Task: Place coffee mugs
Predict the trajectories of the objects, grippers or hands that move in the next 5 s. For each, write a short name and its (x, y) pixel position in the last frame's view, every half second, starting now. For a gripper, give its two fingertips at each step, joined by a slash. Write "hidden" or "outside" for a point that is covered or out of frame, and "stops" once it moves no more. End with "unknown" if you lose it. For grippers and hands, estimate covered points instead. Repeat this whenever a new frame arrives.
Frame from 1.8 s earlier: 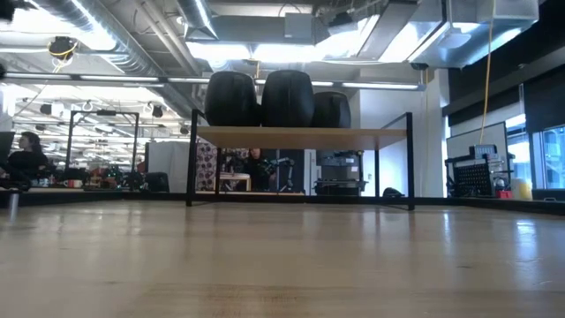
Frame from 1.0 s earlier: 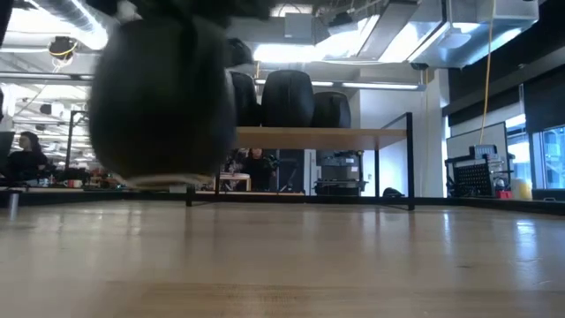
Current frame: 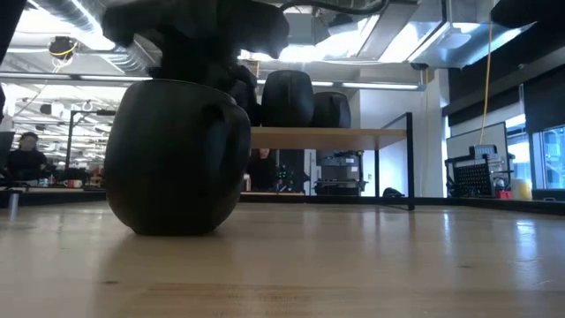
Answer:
black coffee mug: (177, 157) (177, 157) (177, 157) (177, 157) (204, 149) (312, 103) (367, 60) (366, 66) (342, 137) (334, 168) (336, 170)
robot's left gripper: (209, 151)/(200, 151) (200, 9)/outside outside (39, 46)/(21, 37) (39, 46)/(19, 36) (41, 2)/outside outside outside outside outside outside
robot's right gripper: outside/(492, 23) outside/(348, 53) (220, 100)/(271, 119) (204, 157)/(235, 165) (219, 164)/(228, 165) (287, 49)/(289, 49) (331, 29)/(331, 29) (310, 29)/(310, 29) (284, 95)/(284, 95) (275, 144)/(275, 145) (284, 165)/(297, 170)

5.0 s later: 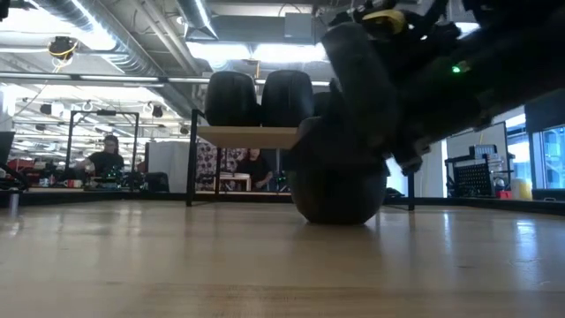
black coffee mug: (336, 170) (336, 170) (328, 170) (319, 171) (314, 171) (309, 172) (308, 172) (308, 172) (308, 172) (315, 170) (327, 166)
robot's right gripper: (284, 165)/(297, 170) (320, 154)/(335, 164) (361, 135)/(375, 148) (363, 169)/(378, 173) (351, 133)/(364, 141) (346, 149)/(360, 152) (361, 112)/(374, 118) (341, 104)/(370, 114) (324, 158)/(352, 165) (333, 171)/(341, 172) (334, 170)/(340, 171)

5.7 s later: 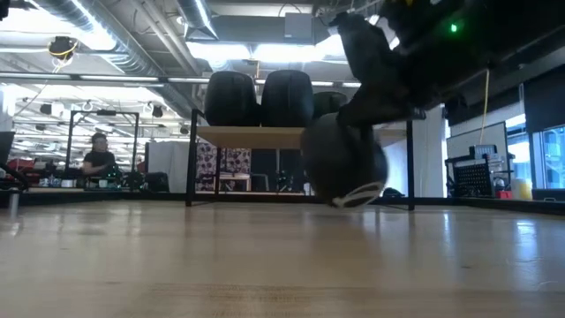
black coffee mug: (343, 160) (397, 131) (347, 138) (281, 154) (261, 162) (248, 163) (234, 164) (231, 164) (231, 164) (232, 164) (216, 143)
robot's left gripper: outside outside outside outside outside outside outside (158, 73)/(148, 60) (187, 130)/(178, 115) (201, 143)/(193, 136) (188, 126)/(188, 125)
robot's right gripper: (342, 120)/(347, 122) (349, 114)/(349, 114) (301, 116)/(301, 116) (223, 122)/(224, 122) (211, 137)/(215, 140) (212, 143)/(225, 150) (211, 145)/(226, 152) (213, 144)/(227, 152) (213, 143)/(227, 151) (214, 143)/(228, 150) (187, 78)/(204, 95)

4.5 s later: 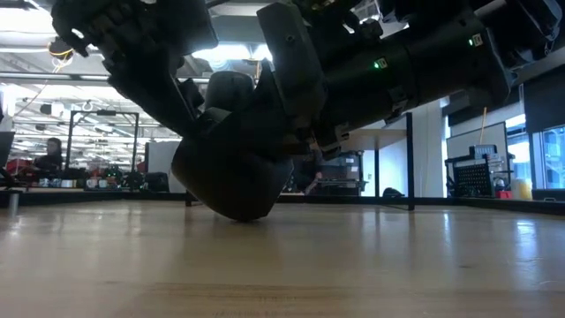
black coffee mug: (232, 164) (216, 143) (208, 138) (213, 156) (226, 160) (236, 163) stops
robot's left gripper: (201, 143)/(193, 136) (188, 126)/(188, 125) (182, 88)/(182, 88) (198, 114)/(198, 114) (214, 121)/(211, 113) (224, 58)/(215, 36) outside (142, 98)/(125, 90) (159, 142)/(146, 137) (181, 153)/(169, 147) (172, 145)/(156, 135)
robot's right gripper: (214, 143)/(228, 150) (187, 78)/(204, 95) (299, 59)/(315, 88) (470, 131)/(463, 148) (497, 147)/(482, 159) (492, 122)/(471, 151) (342, 70)/(368, 126) (320, 92)/(355, 143) (316, 128)/(351, 161) (290, 148)/(324, 170) (314, 173)/(342, 179)

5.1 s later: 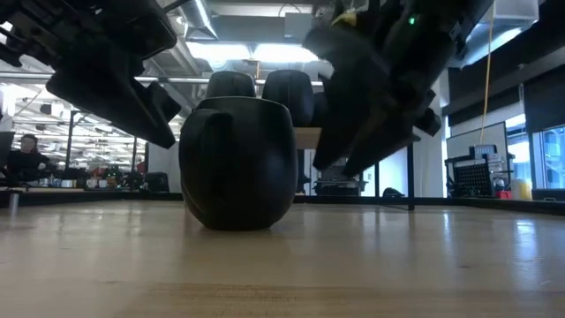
black coffee mug: (237, 163) (240, 163) (240, 162) (239, 162) (237, 162) (258, 135) (284, 101) (311, 68) (368, 67) (363, 90) (344, 96)
robot's left gripper: (170, 145)/(154, 135) (184, 128)/(173, 120) (193, 143)/(181, 135) (170, 136)/(153, 125) (151, 125)/(134, 113) (154, 126)/(137, 114) (136, 112)/(116, 97) (101, 34)/(78, 11) (107, 17)/outside (127, 29)/(110, 8) (127, 29)/(110, 9)
robot's right gripper: (319, 172)/(346, 177) (314, 102)/(342, 131) (293, 162)/(321, 172) (314, 135)/(338, 146) (279, 82)/(320, 118) (258, 149)/(286, 164) (273, 157)/(281, 160) (330, 60)/(335, 63) (378, 56)/(382, 57) (373, 82)/(377, 82) (357, 86)/(360, 86)

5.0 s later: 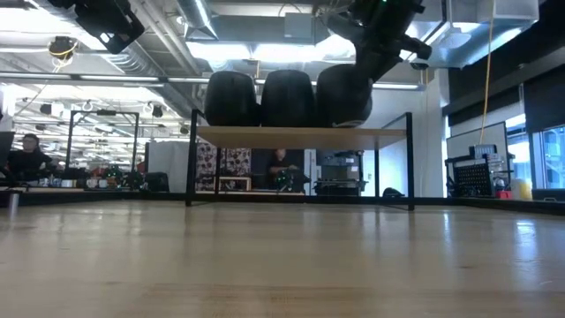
robot's left gripper: (127, 29)/(110, 9) (127, 29)/(110, 9) (127, 29)/(110, 9) (127, 29)/(110, 9) outside outside outside (142, 12)/(139, 8) (132, 49)/(129, 46) (130, 62)/(126, 58) (130, 62)/(126, 59)
robot's right gripper: (357, 86)/(360, 86) (354, 89)/(357, 89) (343, 95)/(347, 95) (337, 93)/(354, 96) (350, 50)/(366, 55) outside (429, 11)/(427, 17) (465, 26)/(460, 31) (467, 54)/(462, 58) (465, 64)/(460, 68) (465, 65)/(460, 69)

